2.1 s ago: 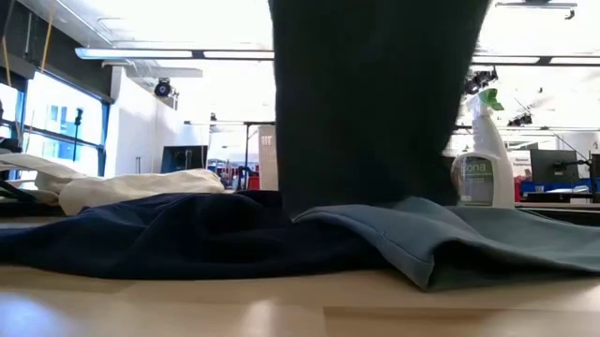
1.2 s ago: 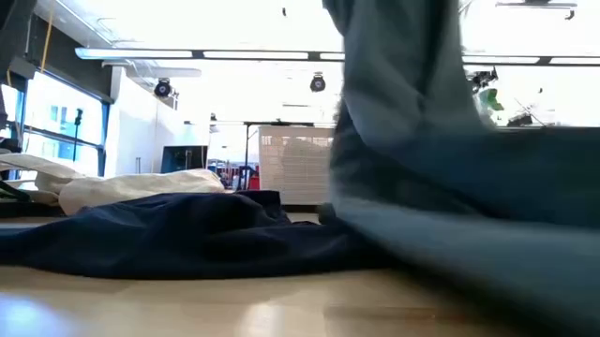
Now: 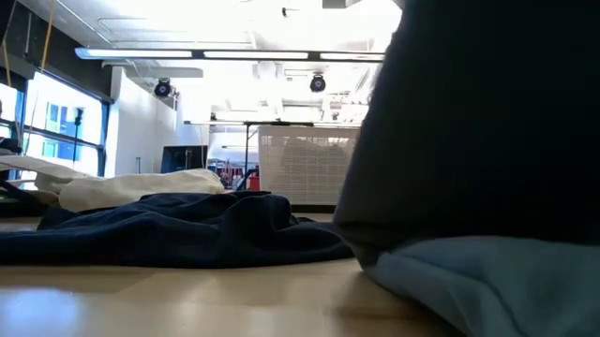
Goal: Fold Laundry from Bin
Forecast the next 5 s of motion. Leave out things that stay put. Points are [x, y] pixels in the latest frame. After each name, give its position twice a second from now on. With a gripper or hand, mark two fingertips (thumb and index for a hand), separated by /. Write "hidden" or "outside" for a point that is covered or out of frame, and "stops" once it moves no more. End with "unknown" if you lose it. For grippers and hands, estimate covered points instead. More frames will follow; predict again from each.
grey-green trousers: [487, 159] [440, 162] [409, 163] [487, 159] [489, 164] [412, 164] [405, 170] [405, 170] [407, 171] [441, 173] [450, 164]

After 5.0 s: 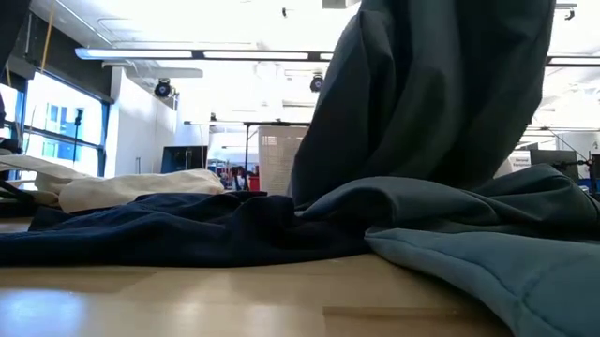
grey-green trousers: [448, 164] [472, 164] [459, 174] [445, 182] [447, 180] [448, 178] [432, 182] [427, 193] [427, 194] [429, 196] [432, 192]
robot's left gripper: outside outside [281, 6]/outside [271, 11]/outside [283, 43]/[288, 30] [314, 67]/[321, 50] [327, 80]/[333, 64] [265, 91]/[275, 81] [241, 78]/[250, 69] [248, 71]/[250, 61] [323, 63]/[328, 45]
robot's right gripper: outside outside [396, 64]/[396, 64] [384, 89]/[384, 89] [416, 103]/[409, 115] [381, 1]/[384, 46] outside/[342, 34] [316, 74]/[315, 108] [387, 3]/[367, 46] [338, 84]/[352, 100] [418, 50]/[419, 51]

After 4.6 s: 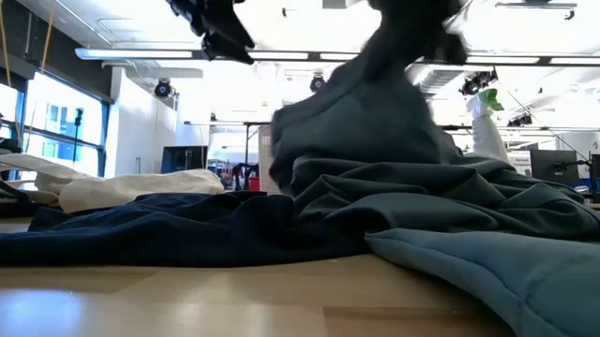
grey-green trousers: [429, 197] [433, 191] [437, 185] [439, 183] [439, 183] [441, 195] [441, 207] [441, 208] [440, 207] [439, 206] [440, 195]
robot's left gripper: [252, 65]/[253, 52] [346, 86]/[351, 68] [392, 128]/[397, 112] [377, 169]/[384, 154] [353, 177]/[353, 176] [340, 141]/[340, 141] [340, 141]/[340, 141] [338, 141]/[338, 141] [337, 140]/[337, 140] [328, 145]/[328, 145] [302, 101]/[302, 98]
robot's right gripper: [365, 84]/[368, 87] [421, 46]/[422, 47] [425, 44]/[426, 46] [424, 43]/[425, 45] [421, 40]/[423, 42] [444, 75]/[444, 75] [430, 127]/[430, 127] [403, 150]/[403, 152] [396, 155]/[398, 180] [388, 160]/[384, 180] [389, 68]/[389, 69]

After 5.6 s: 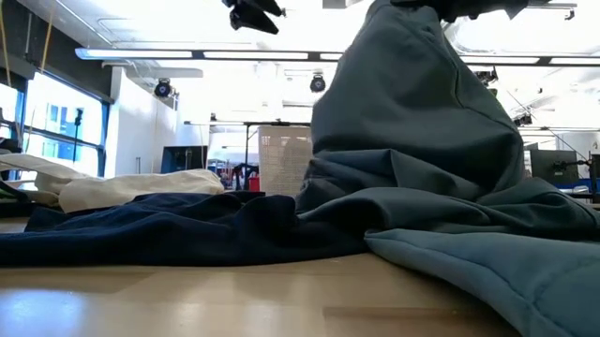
grey-green trousers: [441, 183] [441, 182] [441, 180] [441, 180] [438, 181] [433, 183] [432, 189] [443, 205] [456, 213] [459, 209] [463, 190]
robot's left gripper: [277, 33]/[279, 18] [355, 13]/[359, 7] [371, 31]/[370, 12] [381, 19]/[379, 9] [367, 21]/[367, 21] [358, 33]/[357, 33] [353, 47]/[353, 46] [283, 101]/[281, 93] [345, 126]/[349, 112] [385, 126]/[399, 99] [374, 156]/[392, 131]
robot's right gripper: [391, 5]/[391, 6] [387, 9]/[387, 10] outside/[390, 1] [390, 3]/[390, 4] [396, 6]/[390, 28] [382, 16]/[374, 36] [376, 28]/[373, 38] [412, 101]/[411, 101] [442, 112]/[442, 113] [452, 113]/[451, 114] [455, 55]/[453, 56]

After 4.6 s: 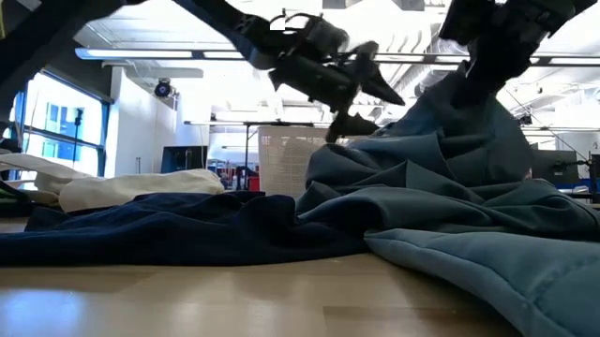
grey-green trousers: [459, 209] [464, 185] [467, 180] [469, 175] [447, 170] [429, 166] [421, 169] [397, 162] [398, 145] [411, 139] [386, 139]
hand on the right: outside outside outside outside outside outside outside [584, 163]/[577, 167] [584, 169]/[575, 174] [572, 178]/[563, 184] [553, 183]/[546, 189]
robot's left gripper: [389, 131]/[404, 104] [375, 152]/[394, 122] [383, 164]/[403, 128] [386, 134]/[388, 129] [336, 25]/[336, 25] outside outside outside outside outside outside
robot's right gripper: [455, 110]/[454, 111] [452, 45]/[450, 45] [439, 35]/[438, 36] [436, 1]/[435, 2] outside outside outside outside outside outside outside

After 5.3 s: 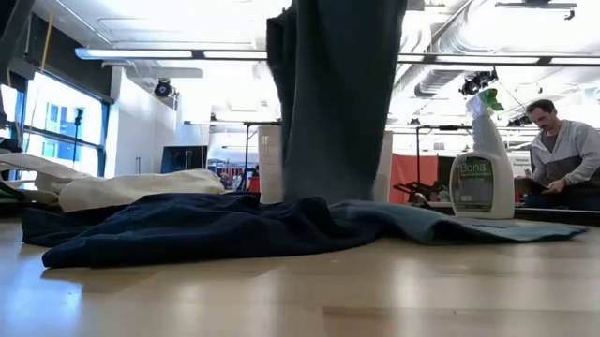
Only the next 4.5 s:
grey-green trousers: [354, 131] [398, 136] [372, 133] [391, 123] [393, 126] [369, 134] [384, 112] [454, 123] [409, 138] [406, 133]
hand on the left: [521, 177]/[515, 179] [520, 177]/[515, 179] [523, 177]/[516, 179] [539, 179]/[534, 183] [547, 181]/[543, 185] [546, 180]/[542, 184] [547, 180]/[544, 184] outside outside [549, 183]/[548, 189]
hand on the right: [550, 185]/[543, 192] [543, 185]/[541, 194] [555, 184]/[554, 192] [561, 183]/[560, 192] [561, 184]/[560, 192] [560, 184]/[558, 192] [552, 182]/[547, 187] outside outside [553, 183]/[548, 189]
robot's right gripper: outside [412, 0]/[412, 0] outside outside outside outside outside outside outside [406, 31]/[406, 31]

